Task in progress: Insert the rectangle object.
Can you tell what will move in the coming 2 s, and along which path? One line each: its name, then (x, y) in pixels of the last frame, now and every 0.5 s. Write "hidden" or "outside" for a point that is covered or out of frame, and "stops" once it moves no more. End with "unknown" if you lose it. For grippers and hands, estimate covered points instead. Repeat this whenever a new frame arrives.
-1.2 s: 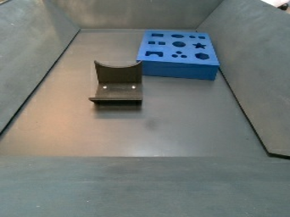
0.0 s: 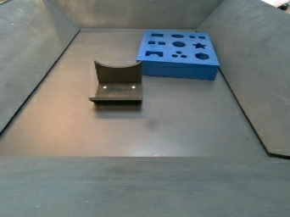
light blue rectangular peg: hidden (157, 2) (155, 10) (156, 18) (157, 21)

